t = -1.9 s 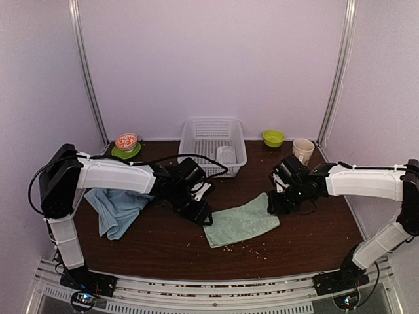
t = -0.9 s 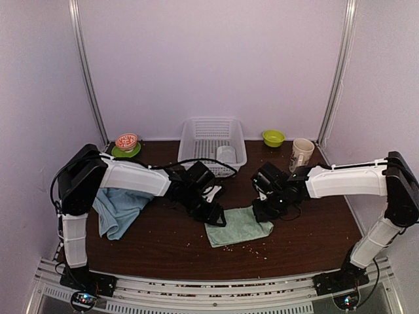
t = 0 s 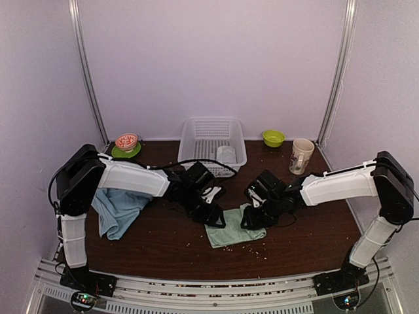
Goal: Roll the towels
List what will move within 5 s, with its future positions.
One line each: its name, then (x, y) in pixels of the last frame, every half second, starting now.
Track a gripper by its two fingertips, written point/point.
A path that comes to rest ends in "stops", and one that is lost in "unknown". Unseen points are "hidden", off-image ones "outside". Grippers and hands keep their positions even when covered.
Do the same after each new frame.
robot's left gripper: (214, 224)/(225, 227) (227, 206)/(236, 207) (235, 210)/(243, 210) (242, 208)/(248, 207) (237, 209)/(237, 209) (236, 209)/(236, 209) (228, 212)/(236, 211) (235, 197)/(241, 196) (239, 211)/(243, 211) (237, 212)/(240, 212) (237, 213)/(239, 212)
robot's right gripper: (242, 226)/(251, 226) (236, 226)/(248, 226) (236, 225)/(248, 225) (236, 225)/(248, 225) (241, 224)/(253, 222) (250, 225)/(251, 224) (250, 232)/(252, 232) (250, 232)/(251, 232) (250, 232)/(252, 232) (250, 218)/(262, 218) (250, 216)/(261, 221)

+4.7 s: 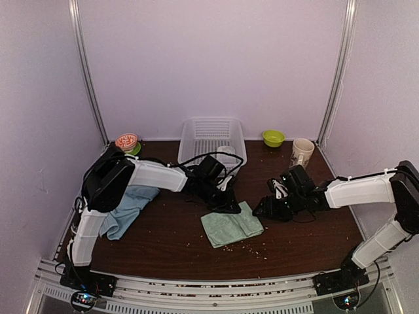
green towel: (232, 225) (232, 225) (230, 224) (240, 221) (241, 223) (241, 226) (239, 227) (238, 228) (235, 228) (235, 226) (236, 225)
robot's left gripper: (237, 212)/(240, 212) (236, 213)/(238, 212) (236, 214)/(238, 214) (227, 214)/(233, 214) (221, 219)/(226, 219) (217, 223)/(221, 223) (218, 224)/(222, 223) (218, 224)/(222, 223) (216, 224)/(221, 224) (225, 208)/(229, 208) (231, 212)/(234, 211)
robot's right gripper: (253, 214)/(265, 217) (248, 217)/(256, 222) (248, 223)/(249, 224) (257, 216)/(259, 216) (256, 217)/(258, 216) (257, 217)/(259, 216) (246, 222)/(247, 221) (235, 228)/(243, 224) (230, 234)/(240, 229) (229, 232)/(239, 228) (229, 231)/(239, 227)

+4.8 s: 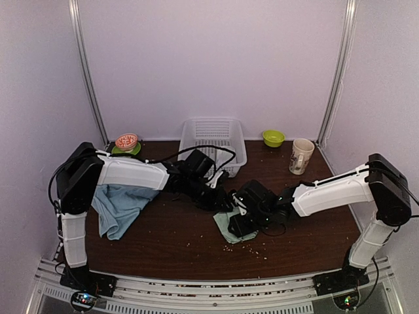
robot's left gripper: (229, 210)/(232, 210) (232, 214)/(236, 213) (232, 214)/(235, 213) (230, 215)/(234, 214) (233, 203)/(236, 202) (236, 212)/(239, 211) (235, 213)/(238, 212) (233, 214)/(236, 213) (227, 216)/(230, 216) (213, 216)/(217, 216) (211, 225)/(212, 225)
robot's right gripper: (229, 231)/(239, 226) (227, 231)/(239, 226) (236, 222)/(247, 217) (242, 232)/(244, 231) (241, 232)/(243, 231) (239, 232)/(243, 230) (249, 207)/(264, 206) (251, 220)/(265, 218) (243, 222)/(257, 220) (241, 222)/(255, 219) (238, 221)/(252, 218)

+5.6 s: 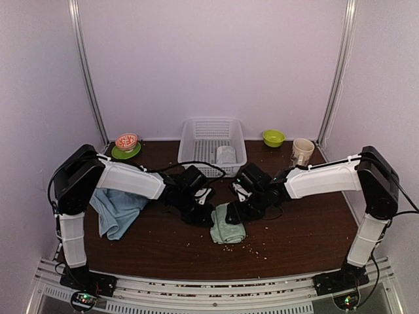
robot's left gripper: (212, 226)/(212, 226) (211, 215)/(211, 215) (224, 212)/(224, 212) (224, 213)/(224, 213) (223, 214)/(224, 214) (221, 216)/(221, 216) (217, 216)/(217, 216) (211, 216)/(211, 216) (218, 212)/(219, 212) (221, 219)/(221, 219) (224, 218)/(224, 218)
robot's right gripper: (226, 221)/(241, 219) (224, 223)/(239, 221) (223, 222)/(237, 220) (223, 222)/(237, 219) (236, 214)/(249, 215) (229, 220)/(239, 225) (230, 221)/(231, 221) (237, 220)/(239, 219) (236, 222)/(238, 222) (235, 223)/(238, 223) (237, 216)/(249, 214)

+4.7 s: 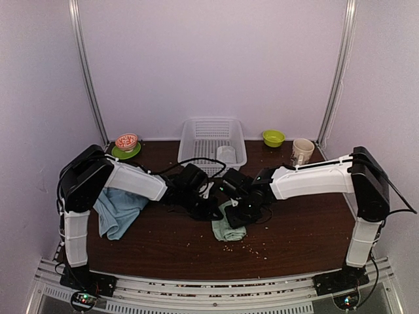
green towel: (228, 222) (230, 221) (229, 221) (225, 222) (220, 222) (216, 223) (213, 224) (210, 225) (207, 226) stops
robot's left gripper: (222, 219)/(222, 219) (224, 218)/(224, 218) (224, 218)/(224, 218) (215, 220)/(219, 220) (210, 214)/(215, 214) (201, 221)/(201, 221) (201, 225)/(202, 225) (202, 227)/(202, 227) (194, 227)/(199, 227) (189, 229)/(190, 230) (193, 231)/(193, 231)
robot's right gripper: (231, 225)/(240, 222) (247, 213)/(259, 213) (238, 215)/(250, 217) (233, 217)/(245, 219) (231, 217)/(243, 219) (228, 216)/(241, 217) (222, 216)/(235, 218) (214, 219)/(227, 219) (211, 221)/(224, 222) stops

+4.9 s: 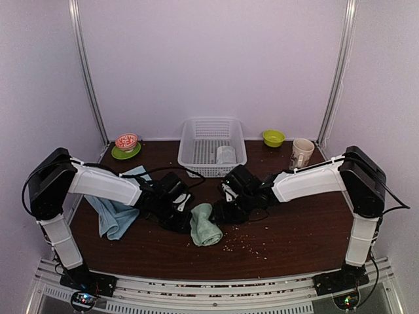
robot's left gripper: (190, 232)/(190, 232) (198, 230)/(198, 230) (191, 233)/(191, 233) (191, 215)/(191, 215) (204, 218)/(204, 218) (208, 217)/(208, 217) (207, 219)/(207, 219) (207, 221)/(207, 221) (209, 220)/(209, 220) (209, 220)/(209, 220) (205, 218)/(209, 218)
robot's right gripper: (209, 221)/(222, 222) (207, 223)/(220, 224) (202, 225)/(215, 226) (202, 225)/(214, 226) (207, 226)/(219, 227) (218, 219)/(227, 218) (207, 234)/(209, 233) (208, 242)/(209, 242) (212, 255)/(214, 254) (209, 226)/(214, 225) (206, 233)/(209, 233)

